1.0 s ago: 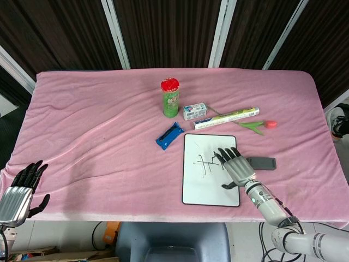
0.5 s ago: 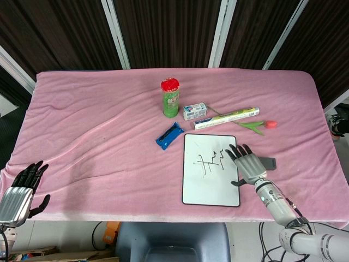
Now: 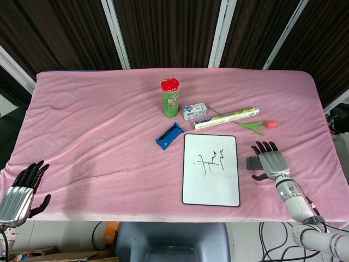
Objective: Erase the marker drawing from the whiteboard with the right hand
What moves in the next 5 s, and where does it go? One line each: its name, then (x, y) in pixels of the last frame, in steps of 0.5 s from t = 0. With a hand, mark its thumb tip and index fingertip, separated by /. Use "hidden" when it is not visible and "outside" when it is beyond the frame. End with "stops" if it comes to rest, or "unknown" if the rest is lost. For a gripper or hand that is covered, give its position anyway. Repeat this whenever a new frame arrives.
dark grey whiteboard eraser: (261, 163) (261, 163) (263, 165) (264, 166) (261, 161) (231, 153) (214, 156) (208, 163) (207, 175) (214, 164) (211, 158)
right robot hand: (252, 176)/(251, 146) (251, 174)/(254, 153) (251, 171)/(257, 154) (252, 170)/(258, 153) (249, 165)/(255, 148) (218, 157)/(225, 140) (202, 159)/(207, 142) (196, 166)/(200, 150) (195, 181)/(196, 164) (202, 169)/(204, 152) (199, 162)/(202, 145)

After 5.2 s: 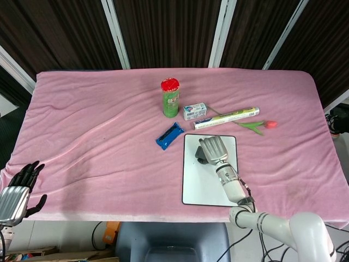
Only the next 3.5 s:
dark grey whiteboard eraser: (210, 156) (213, 166) (225, 162) (223, 153) (221, 156) (236, 168) (257, 166) (261, 164)
right robot hand: (198, 159)/(201, 143) (201, 170)/(202, 154) (212, 166)/(215, 150) (211, 156)/(215, 140) (209, 160)/(213, 144) (224, 172)/(227, 156) (245, 170)/(250, 153) (249, 175)/(249, 145)

